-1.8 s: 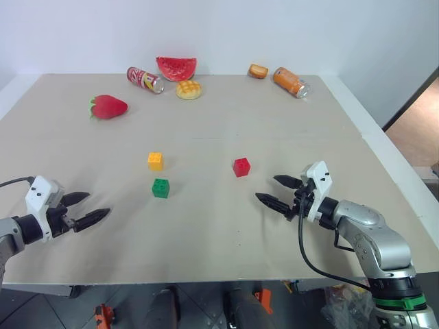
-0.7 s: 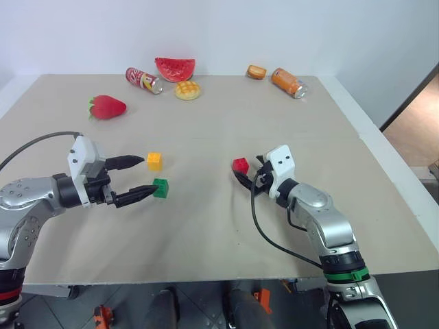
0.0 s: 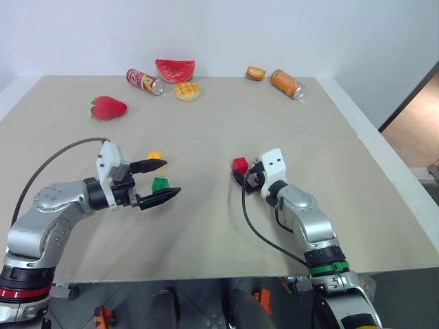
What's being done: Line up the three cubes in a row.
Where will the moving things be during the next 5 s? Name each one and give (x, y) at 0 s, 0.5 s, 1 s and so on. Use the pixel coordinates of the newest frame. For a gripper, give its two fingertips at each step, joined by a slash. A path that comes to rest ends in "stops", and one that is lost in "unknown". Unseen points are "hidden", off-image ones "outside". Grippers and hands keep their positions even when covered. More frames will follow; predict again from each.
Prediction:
red cube: (241, 167) (240, 166) (235, 178) (222, 194) (226, 204) stops
left gripper: (167, 162)/(182, 188) (169, 164)/(182, 190) (163, 173)/(174, 201) (153, 185)/(159, 215) (146, 188)/(153, 217) (142, 188)/(150, 218) (145, 188)/(153, 217) (140, 194)/(154, 216) (146, 186)/(166, 198) (155, 180)/(179, 191) (157, 180)/(176, 184)
right gripper: (252, 160)/(232, 171) (248, 161)/(231, 169) (239, 175)/(229, 184) (226, 186)/(219, 202) (229, 195)/(226, 212) (229, 196)/(227, 215) (235, 194)/(235, 216) (251, 172)/(250, 196) (250, 174)/(246, 199) (249, 176)/(244, 201) (248, 178)/(243, 203)

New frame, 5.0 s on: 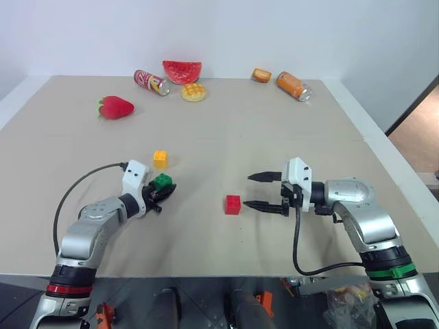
green cube: (163, 184) (176, 193) (183, 198) (189, 204) (196, 203) (199, 201) (197, 203) stops
left gripper: (157, 180)/(176, 184) (174, 185)/(188, 199) (189, 194)/(194, 207) (201, 202)/(200, 215) (207, 200)/(207, 213) (210, 196)/(211, 211) (194, 187)/(196, 208) (144, 169)/(153, 189) (110, 172)/(130, 182) (141, 166)/(160, 173) (145, 152)/(166, 156)
right gripper: (248, 178)/(243, 203) (248, 179)/(244, 204) (262, 175)/(256, 200) (272, 173)/(266, 197) (269, 175)/(263, 199) (269, 174)/(262, 198) (267, 173)/(260, 198) (261, 169)/(255, 194) (247, 164)/(241, 191) (241, 162)/(235, 190) (241, 162)/(235, 190)

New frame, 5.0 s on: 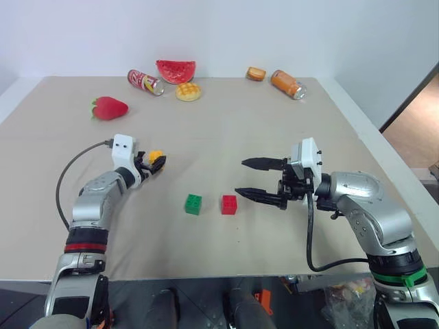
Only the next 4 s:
yellow cube: (156, 160) (153, 159) (144, 171) (148, 187) (150, 197) (163, 199) (161, 197) (157, 199) (155, 200)
left gripper: (145, 152)/(166, 156) (145, 153)/(163, 156) (140, 164)/(154, 172) (149, 178)/(158, 191) (153, 187)/(158, 202) (168, 191)/(171, 206) (166, 187)/(169, 203) (162, 190)/(165, 205) (160, 192)/(163, 206)
right gripper: (241, 162)/(235, 190) (240, 161)/(234, 188) (240, 162)/(234, 188) (241, 163)/(234, 190) (245, 167)/(239, 195) stops

